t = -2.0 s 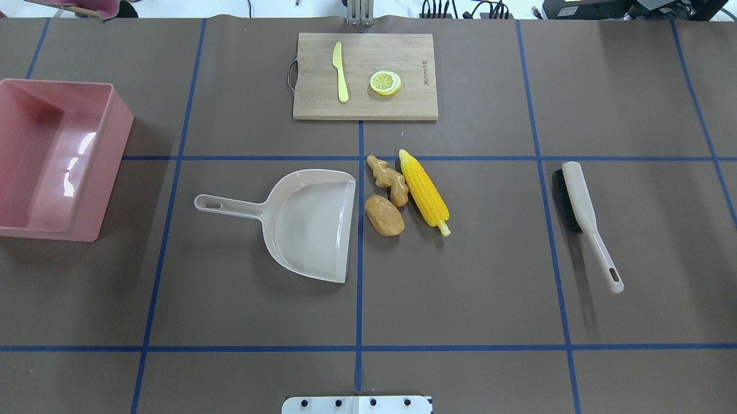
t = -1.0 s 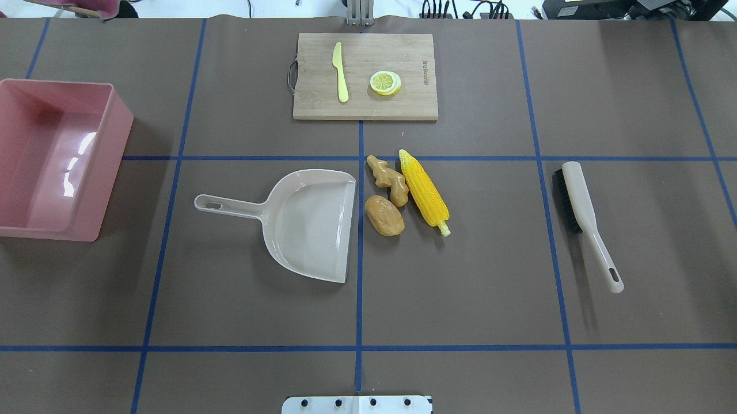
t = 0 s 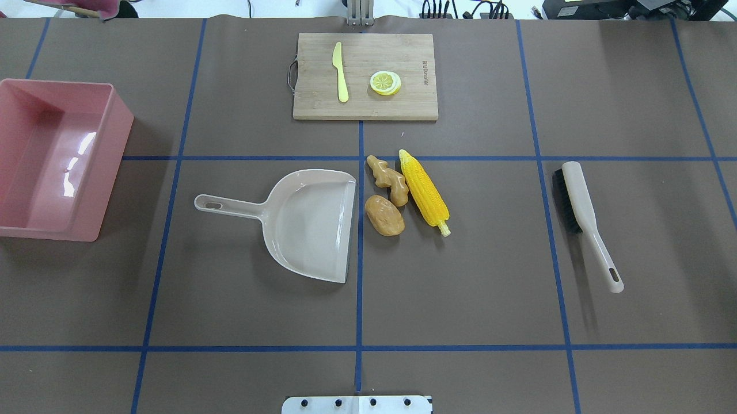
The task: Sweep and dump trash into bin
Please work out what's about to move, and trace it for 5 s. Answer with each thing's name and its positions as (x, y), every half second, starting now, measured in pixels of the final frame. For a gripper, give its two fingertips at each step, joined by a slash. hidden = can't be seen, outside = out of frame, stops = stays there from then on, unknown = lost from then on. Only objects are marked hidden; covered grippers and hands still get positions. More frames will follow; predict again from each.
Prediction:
white hand brush with black bristles: (584, 216) (584, 216) (584, 216) (584, 216) (584, 216) (584, 216) (584, 216) (584, 216) (584, 216) (588, 206) (580, 176)
robot's left gripper: outside outside outside outside outside outside/(16, 118) (27, 117)/(59, 145) (99, 145)/(123, 180) (174, 189)/(189, 229) (192, 179)/(199, 223) (202, 180)/(208, 225)
robot's right gripper: outside outside (687, 167)/(734, 167) (585, 207)/(626, 205) (557, 232)/(596, 229) (564, 243)/(605, 241) (573, 256)/(618, 255) (574, 261)/(617, 259) (579, 263)/(603, 261) (589, 254)/(602, 254) (584, 220)/(597, 220)

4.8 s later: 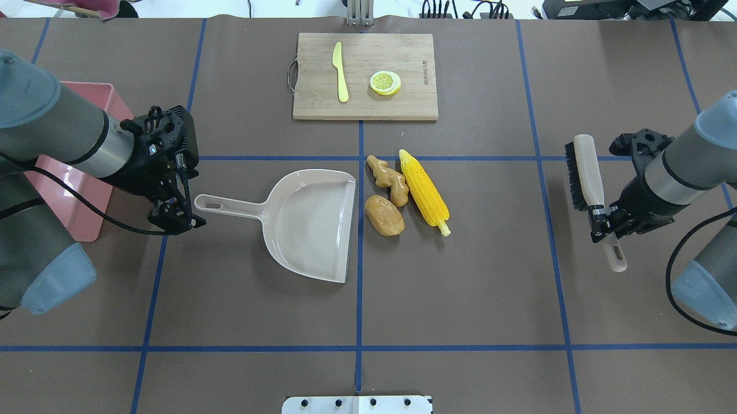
white hand brush with black bristles: (593, 192) (564, 155) (524, 159) (487, 180) (466, 199) (449, 215) (429, 224) (413, 228) (397, 234) (371, 235) (348, 235)
yellow corn cob: (424, 191) (424, 191) (424, 191) (424, 191) (423, 191) (418, 192) (407, 193) (394, 195) (379, 198) (356, 196) (336, 194)
brown potato: (383, 215) (383, 215) (383, 215) (383, 215) (383, 215) (382, 215) (377, 215) (364, 218) (354, 225) (312, 224) (291, 222)
ginger root: (389, 179) (389, 179) (389, 179) (389, 179) (389, 179) (387, 179) (381, 177) (370, 176) (359, 174) (348, 169) (339, 165)
robot's left gripper: (198, 180)/(204, 224) (207, 191)/(210, 235) (214, 193)/(213, 236) (227, 189)/(225, 231) (240, 191)/(237, 232) (239, 192)/(236, 235) (235, 191)/(233, 233) (233, 188)/(231, 230) (232, 187)/(230, 229) (231, 186)/(229, 228) (230, 196)/(229, 232)
robot's right gripper: (591, 240)/(604, 241) (574, 198)/(588, 197) (534, 206)/(547, 202) (494, 216)/(507, 213) (473, 236)/(486, 234) (454, 258)/(467, 255) (437, 266)/(450, 264) (415, 270)/(427, 268) (392, 279)/(405, 278) (362, 282)/(375, 282) (336, 279)/(349, 281)

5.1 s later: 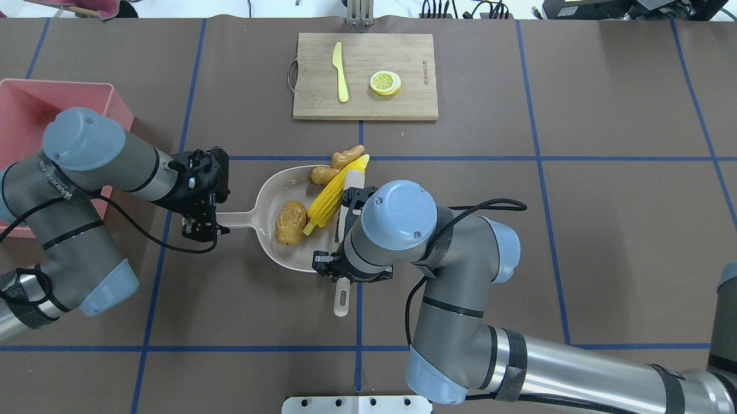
white hand brush with black bristles: (346, 235) (338, 232) (342, 241) (371, 237) (410, 240) (448, 244) (448, 258) (437, 262) (418, 253) (404, 249) (384, 240)
yellow corn cob: (334, 194) (330, 193) (346, 206) (387, 224) (383, 234) (380, 243) (379, 243) (373, 240) (364, 233) (357, 225) (347, 224)
robot's left gripper: (230, 198)/(229, 232) (230, 212)/(230, 226) (228, 218)/(227, 223) (227, 219)/(227, 220) (227, 218)/(227, 219) (227, 218)/(227, 219) (227, 218)/(227, 219) stops
robot's right gripper: (333, 279)/(346, 281) (315, 275)/(328, 279) (313, 284)/(326, 290) (354, 282)/(368, 286) (404, 285)/(419, 285) (450, 290)/(464, 288) (457, 306)/(471, 303) (447, 309)/(460, 306) (423, 300)/(436, 297) (402, 293)/(416, 292) (384, 285)/(397, 285)

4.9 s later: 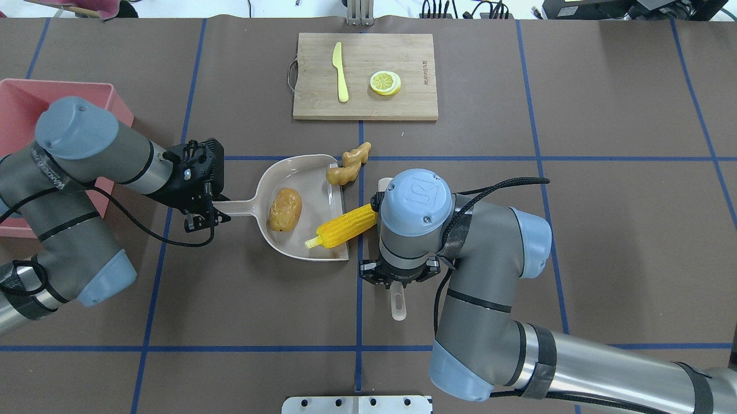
white hand brush with black bristles: (387, 241) (369, 235) (351, 229) (334, 222) (334, 217) (353, 214) (382, 200) (407, 182) (407, 172) (396, 167) (379, 169)
yellow corn cob: (349, 225) (336, 219) (322, 212) (311, 209) (312, 207) (316, 206) stops
robot's right gripper: (387, 286)/(400, 285) (367, 282)/(380, 282) (339, 273)/(352, 274) (315, 264)/(328, 267) (312, 263)/(325, 266) (337, 262)/(351, 265) (385, 244)/(399, 244) (427, 217)/(440, 212) (437, 193)/(448, 186) (418, 185)/(428, 178) (397, 204)/(408, 197)

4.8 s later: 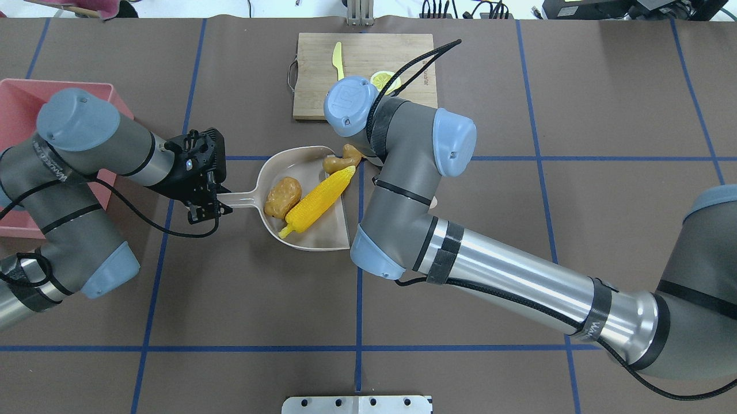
white dustpan: (291, 199) (293, 198) (295, 197) (298, 195) (303, 191) (316, 172) (290, 129) (212, 89) (100, 72) (37, 92) (4, 114)
white hand brush with black bristles: (389, 163) (366, 176) (344, 187) (344, 175) (364, 153) (440, 136) (524, 140) (585, 167) (623, 203) (647, 223) (643, 226)
yellow corn cob: (319, 201) (315, 202) (312, 202) (314, 199) (321, 193) (336, 168) (313, 124) (237, 82) (128, 61) (58, 81) (15, 104)
brown potato: (282, 197) (283, 195) (284, 193) (287, 190) (290, 186) (302, 170) (279, 130) (202, 95) (92, 80) (18, 104) hidden
ginger root: (347, 158) (327, 159) (310, 161) (313, 159) (318, 155) (329, 134) (303, 90) (222, 52) (108, 37) (34, 62) (3, 83)
robot's left gripper: (232, 205)/(232, 206) (233, 205)/(233, 206) (235, 204)/(235, 205) (238, 202)/(238, 202) (241, 200)/(241, 201) (255, 190)/(255, 191) (239, 158)/(240, 159) (155, 111)/(156, 112) (30, 105)/(31, 106) outside outside
robot's right gripper: (406, 192)/(417, 186) (385, 215)/(395, 208) (358, 219)/(369, 213) (347, 218)/(358, 213) (363, 191)/(376, 187) (438, 177)/(452, 174) (529, 188)/(543, 186) (585, 215)/(599, 214) (628, 252)/(640, 252) (654, 271)/(665, 270) (651, 274)/(662, 273)

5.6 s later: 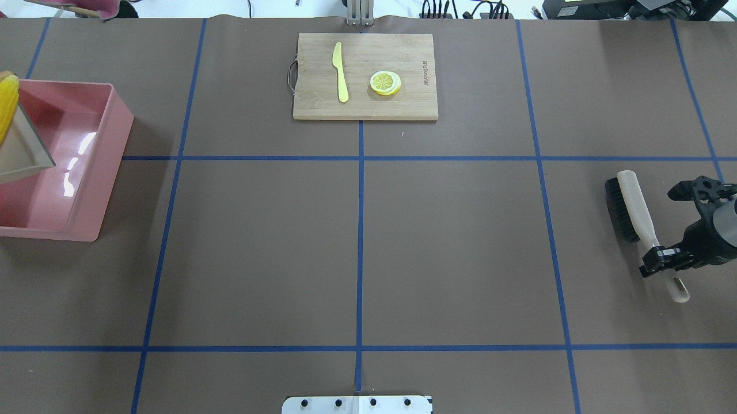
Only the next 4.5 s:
white dustpan: (0, 128) (0, 132) (0, 131) (0, 115) (59, 103) (179, 155) (259, 201) (297, 223) stops
yellow corn cob: (0, 118) (19, 139) (79, 187) (85, 176) (85, 176) (85, 176) (85, 176) hidden hidden hidden
brown potato: hidden hidden (61, 157) (59, 144) (64, 147) (64, 147) hidden hidden hidden (55, 141)
ginger root: hidden (18, 106) (92, 132) (94, 130) hidden (94, 130) stops
robot's left gripper: outside outside outside outside outside (116, 167)/(116, 168) (204, 209)/(204, 211) (237, 223)/(237, 224) (246, 222)/(245, 232) (245, 192)/(242, 237)
robot's right gripper: (641, 275)/(656, 273) (633, 274)/(663, 272) (642, 251)/(682, 249) (676, 172)/(719, 173) outside outside outside outside outside outside

